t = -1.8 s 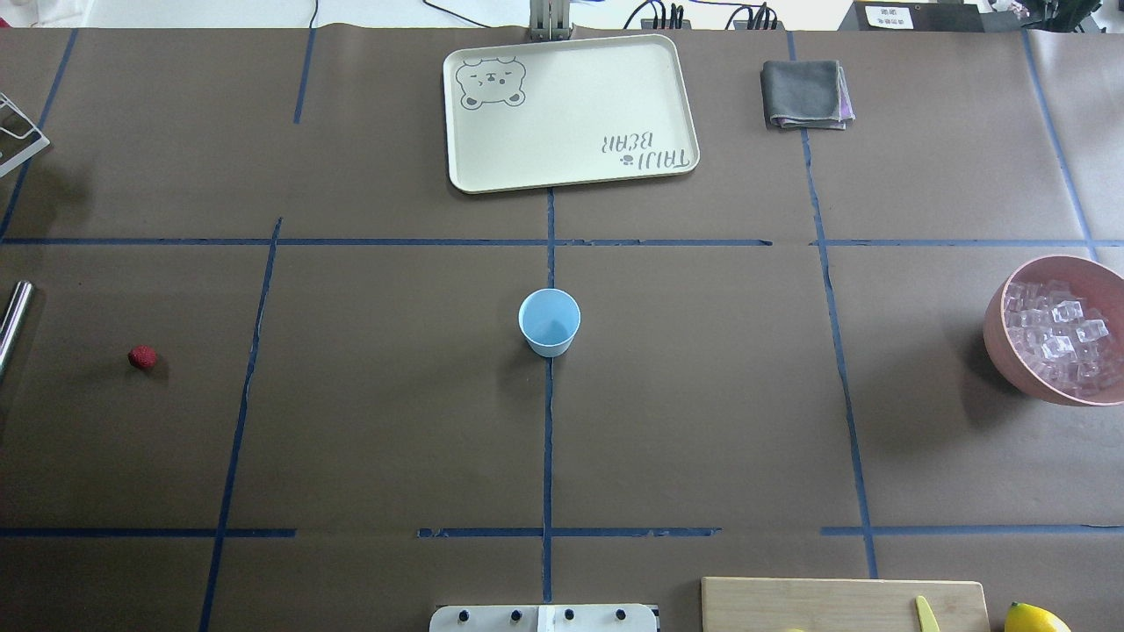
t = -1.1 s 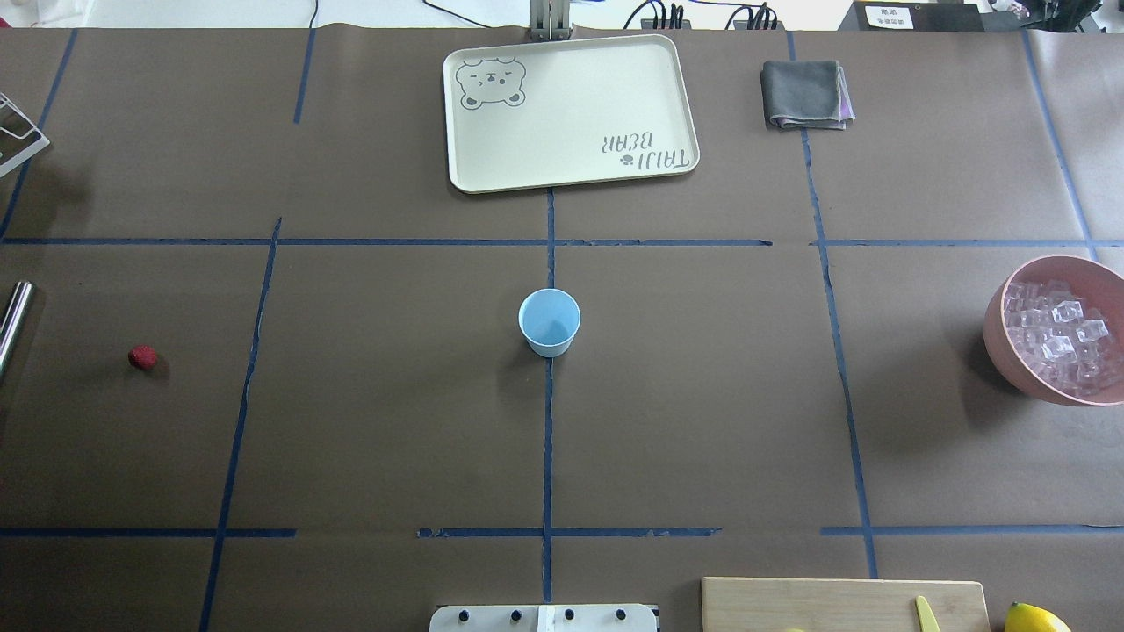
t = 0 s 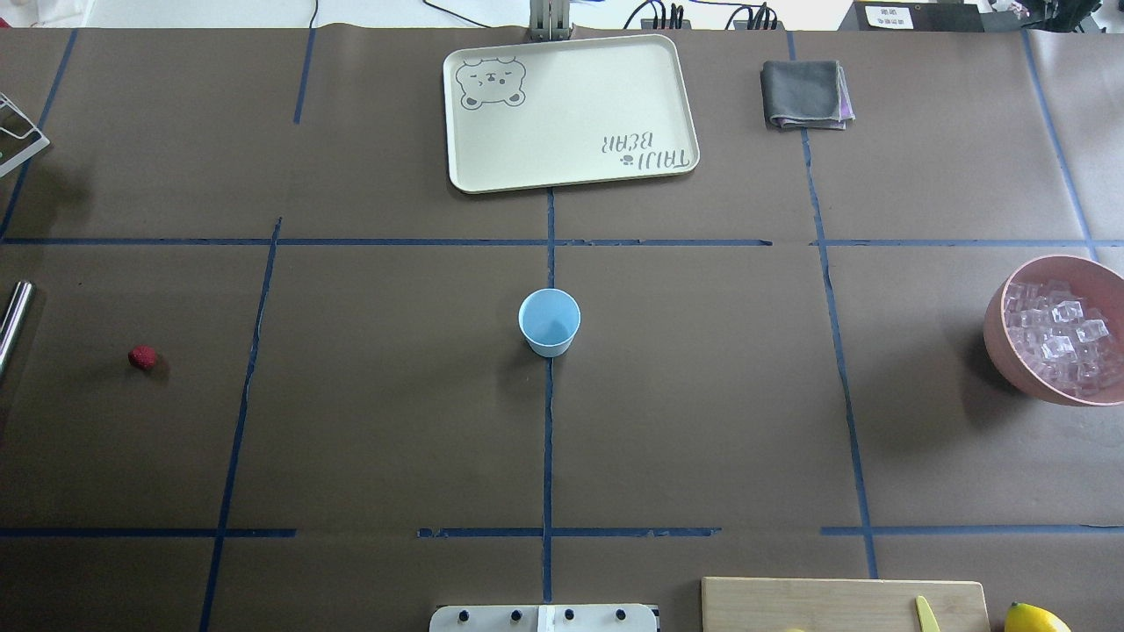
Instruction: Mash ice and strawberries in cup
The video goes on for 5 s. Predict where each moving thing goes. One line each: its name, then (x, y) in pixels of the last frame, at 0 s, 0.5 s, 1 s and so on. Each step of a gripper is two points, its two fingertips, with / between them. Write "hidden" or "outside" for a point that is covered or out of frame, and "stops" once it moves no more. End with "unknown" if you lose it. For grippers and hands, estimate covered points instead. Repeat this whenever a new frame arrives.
clear ice cube: (1056, 348) (1056, 348) (1056, 348) (1056, 348) (1054, 348) (1050, 348) (1037, 338) (839, 327) (635, 324) (551, 332) (550, 334)
robot's right gripper: outside (1103, 266)/outside (1042, 303)/(1108, 316) (1017, 332)/(1080, 348) (1020, 339)/(1077, 353) (1031, 344)/(1061, 352) (1026, 333)/(1042, 336) (856, 299)/(871, 305) (608, 316)/(623, 324) (546, 326)/(560, 334) (524, 314)/(569, 340)

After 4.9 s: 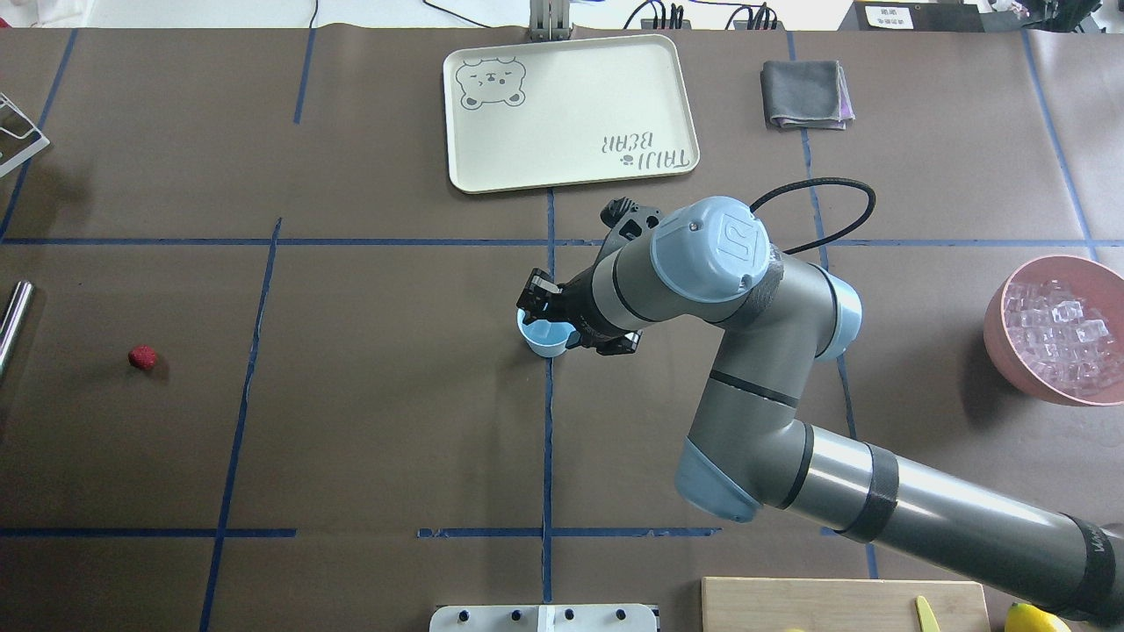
clear ice cube: (1091, 330) hidden hidden (1091, 330) (1091, 330) (1091, 330) (1092, 327) (1094, 325) (969, 325) (794, 325) (619, 325)
robot's right gripper: (530, 319)/(565, 338) (563, 286)/(609, 314) (836, 230)/(888, 258) (1037, 301)/(1099, 303) (1073, 333)/outside (1061, 342)/outside (1067, 345)/(1108, 340) (1087, 339)/(1102, 336) (1073, 334)/(1088, 332) (876, 304)/(891, 309) (614, 320)/(630, 329)

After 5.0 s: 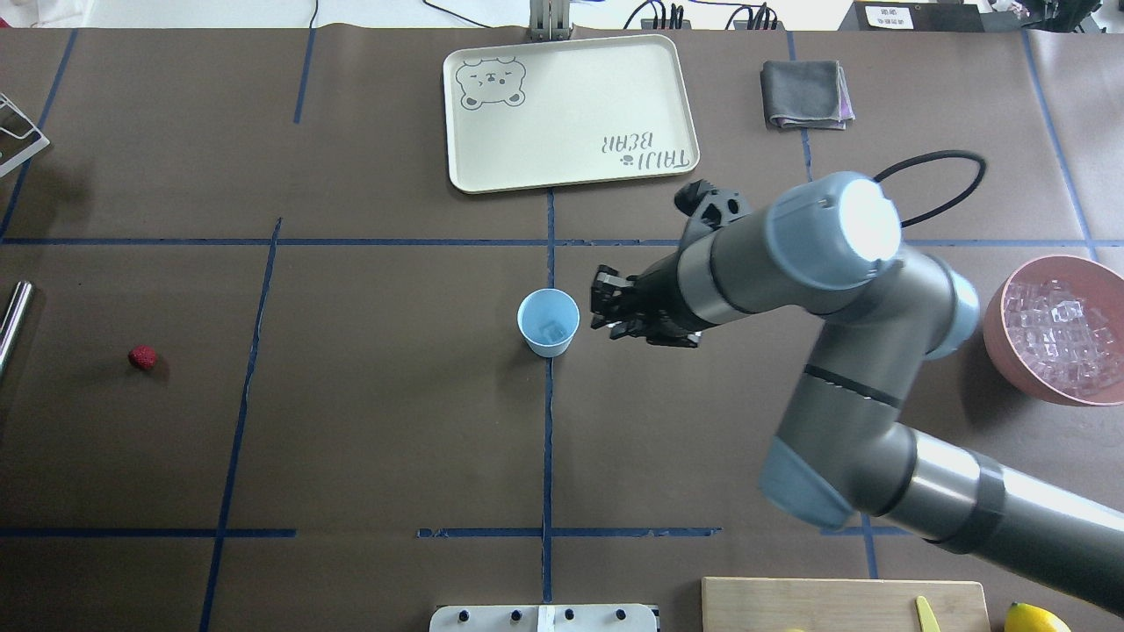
clear ice cube: (604, 325) (546, 320) stops
clear ice cube: (1066, 311) (1066, 311) (1066, 311) (1066, 311) hidden (1066, 311) (1066, 311) (1066, 311) (1066, 311) (1062, 315) (1009, 298)
robot's right gripper: (599, 320)/(615, 328) (532, 314)/(546, 322) (529, 311)/(551, 324) (541, 296)/(579, 318) (767, 255)/(816, 276) (1007, 289)/(1071, 291) (1052, 300)/(1115, 295) (1042, 302)/(1106, 299) (1032, 315)/(1092, 311) (1045, 317)/(1066, 316) (1033, 301)/(1049, 300)

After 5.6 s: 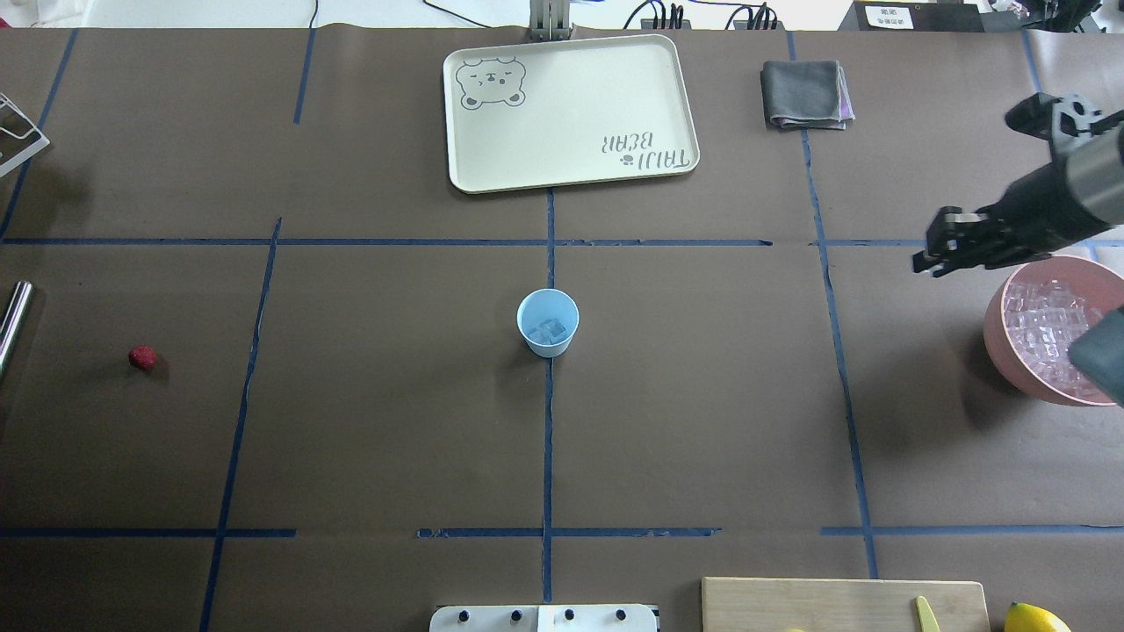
clear ice cube: (926, 270) (778, 281) (630, 291) (552, 300) (546, 323) stops
robot's left gripper: outside outside outside outside outside outside (19, 313)/(82, 319) (107, 346)/(171, 351) (114, 354)/(177, 360) (118, 357)/(177, 362) (148, 358)/(170, 360)
robot's right gripper: (864, 264)/(879, 268) (631, 275)/(646, 284) (554, 279)/(568, 288) (542, 294)/(559, 304) (530, 283)/(578, 312) (663, 206)/(725, 249) (877, 199)/(942, 228) (999, 208)/(1071, 218) stops

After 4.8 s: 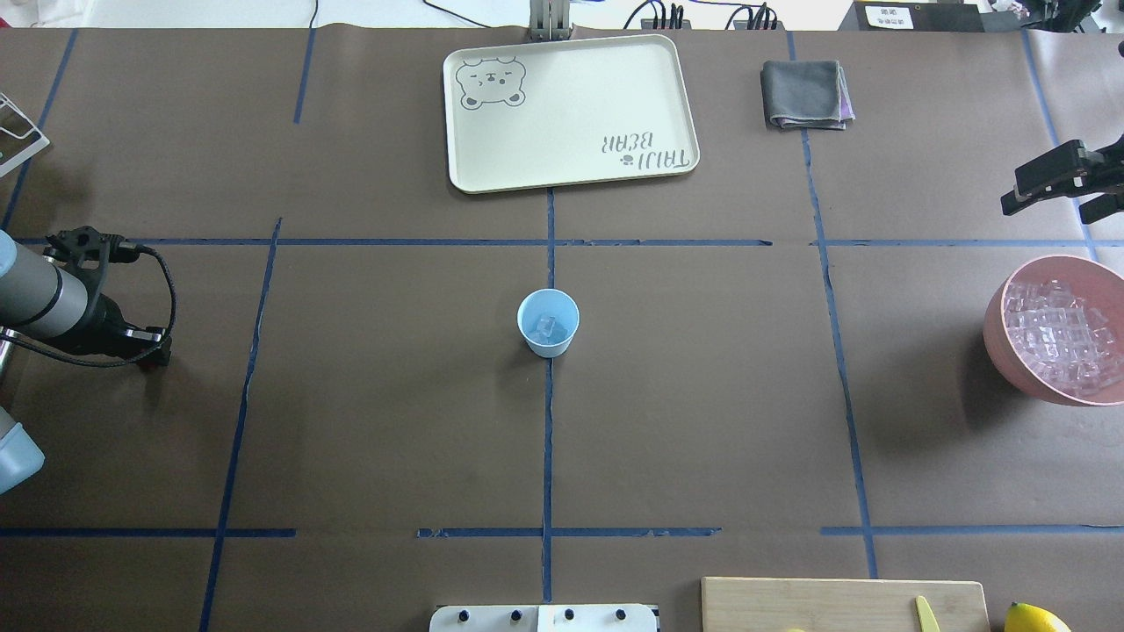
red strawberry: hidden hidden (334, 301) (490, 321) (541, 320) (549, 330) stops
robot's left gripper: (135, 358)/(173, 362) (172, 343)/(193, 345) (322, 306)/(343, 301) (498, 325)/(520, 317) (533, 322)/(555, 314) (523, 322)/(563, 308) (475, 286)/(521, 272) (258, 252)/(300, 248) (34, 266)/(76, 270) outside/(27, 302) outside/(16, 318)

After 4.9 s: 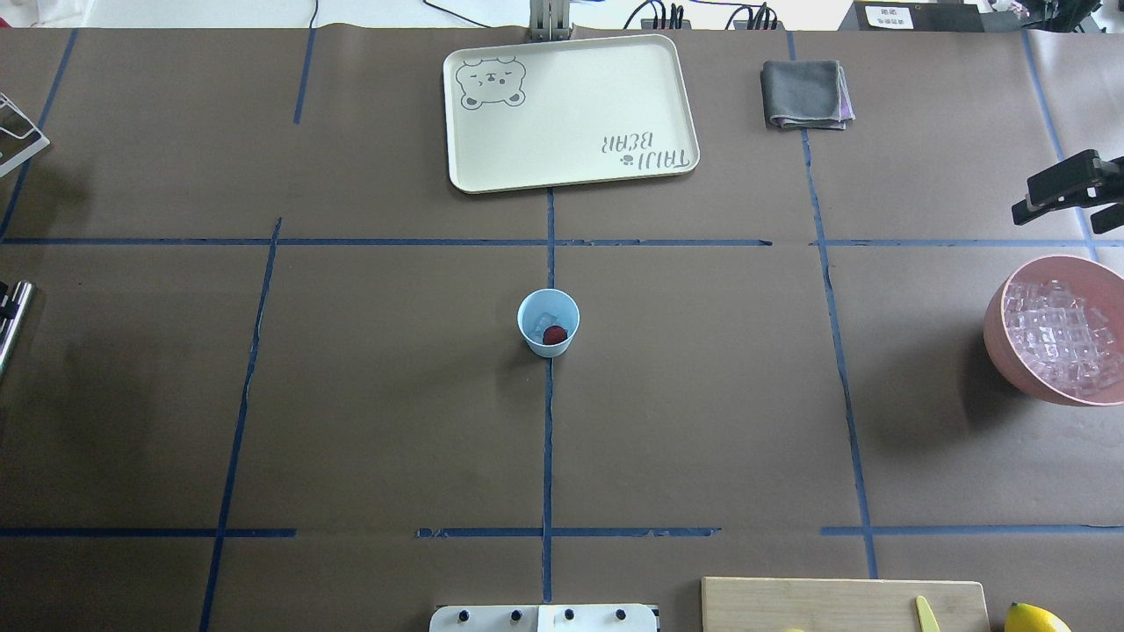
steel muddler with black tip: (5, 342) (5, 342) (5, 342) (7, 342) (12, 342) (17, 341) (82, 330) (238, 304) (395, 277) (510, 250) (552, 278)
robot's left gripper: outside/(17, 316) outside/(16, 322) outside/(22, 333) outside/(28, 342) outside/(29, 349) (4, 351)/(26, 351) (52, 321)/(69, 321) (194, 274)/(209, 277) (434, 267)/(451, 273) (528, 234)/(547, 245) (557, 269)/(577, 283)

